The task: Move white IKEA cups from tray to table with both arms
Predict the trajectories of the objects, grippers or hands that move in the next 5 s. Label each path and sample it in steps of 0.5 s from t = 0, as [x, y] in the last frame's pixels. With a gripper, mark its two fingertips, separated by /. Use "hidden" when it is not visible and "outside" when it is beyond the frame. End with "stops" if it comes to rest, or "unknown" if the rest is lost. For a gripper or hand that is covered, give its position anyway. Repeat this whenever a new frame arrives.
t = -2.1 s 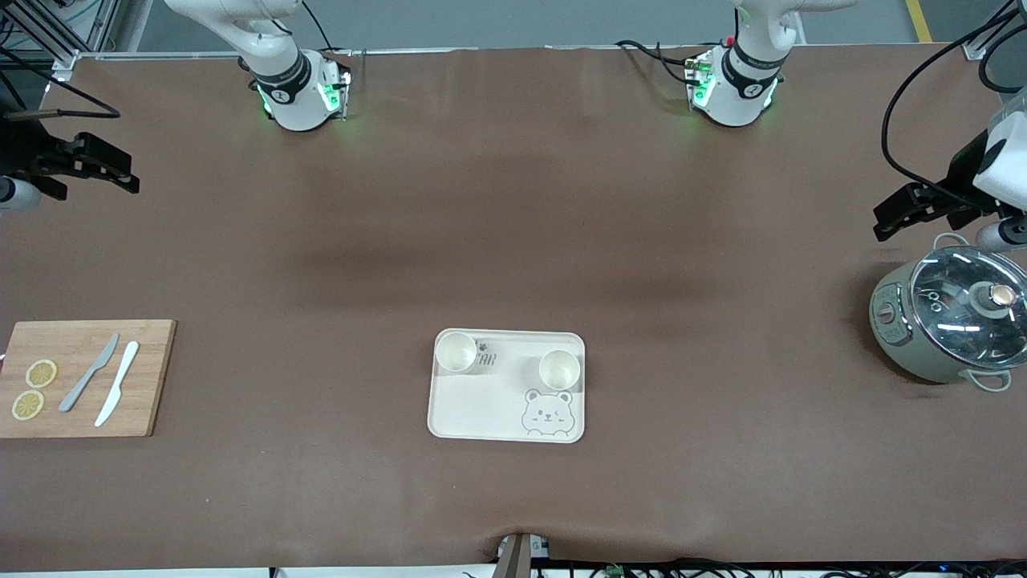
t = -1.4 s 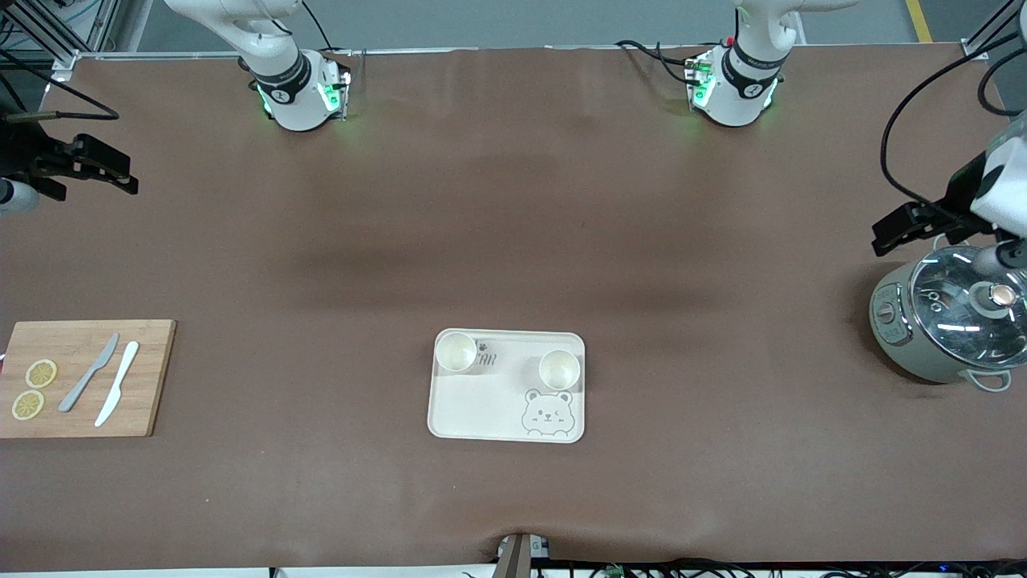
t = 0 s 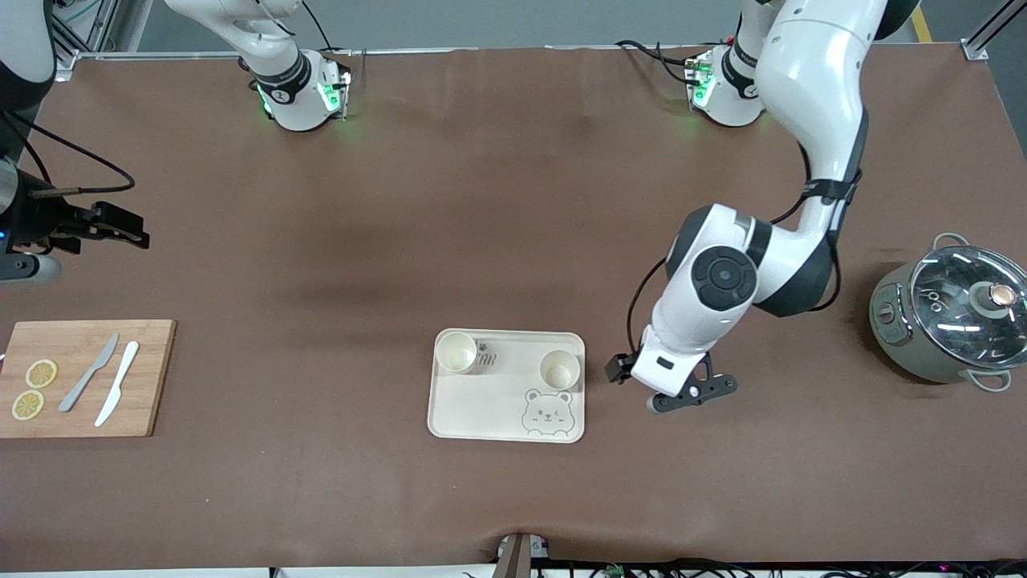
white cup: [457, 352] [457, 352] [457, 352] [457, 352] [457, 352] [457, 352] [457, 352] [459, 351] [464, 350] [426, 348] [343, 326]
white cup: [558, 369] [558, 369] [558, 369] [559, 369] [563, 372] [587, 389] [653, 389] [725, 362] [748, 332] [756, 323] [756, 323]
robot's left gripper: [620, 379]/[668, 366] [582, 385]/[627, 373] [563, 369]/[595, 362] [573, 364]/[576, 364] [577, 372]/[579, 371] [600, 388]/[601, 388] [668, 387]/[670, 387] [746, 355]/[748, 354] [758, 323]/[759, 322] [768, 317]/[769, 316] [762, 324]/[772, 318]
robot's right gripper: [82, 247]/[145, 242] [103, 263]/[163, 258] [158, 293]/[210, 286] [220, 298]/[270, 301] [308, 315]/[355, 326] [384, 326]/[428, 339] [409, 333]/[451, 343] [424, 337]/[456, 345] [449, 339]/[450, 339] [411, 341]/[412, 341] [319, 315]/[320, 315]

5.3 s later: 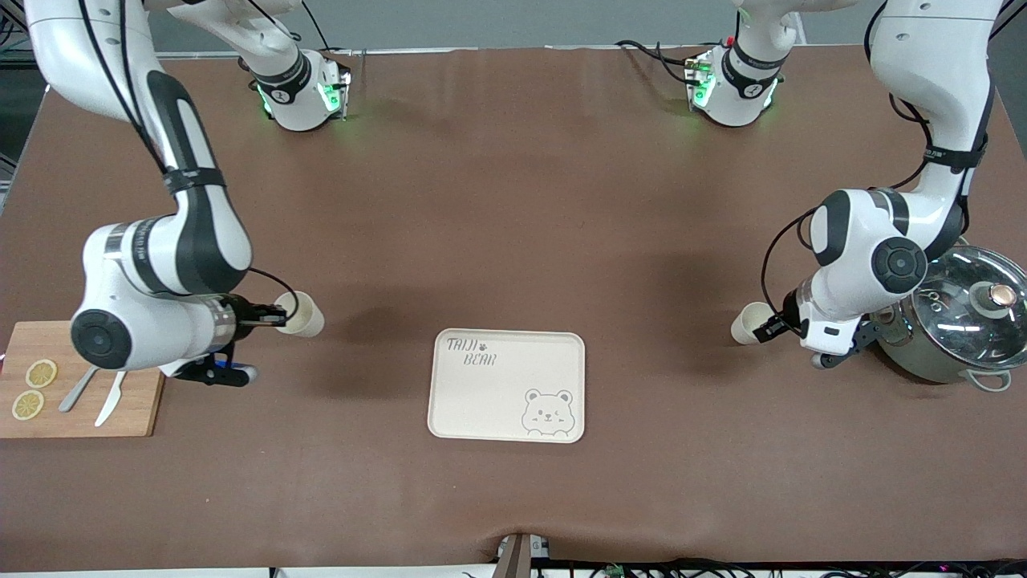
white cup: [300, 315] [252, 305] [225, 297] [221, 293] stops
robot's left gripper: [759, 334]/[782, 319] [784, 343]/[822, 317] [817, 337]/[861, 310] [840, 328]/[890, 305] [868, 301]/[922, 277] [899, 258]/[962, 241] [897, 207]/[964, 194] [886, 178]/[953, 168] stops
robot's right gripper: [277, 309]/[278, 309] [228, 302]/[229, 302] [200, 294]/[200, 294] [194, 287]/[195, 286] [187, 283]/[207, 281] [143, 298]/[190, 287] [80, 312]/[138, 297] [68, 248]/[136, 235] [55, 188]/[124, 186] [73, 180]/[138, 183] [57, 178]/[124, 181]

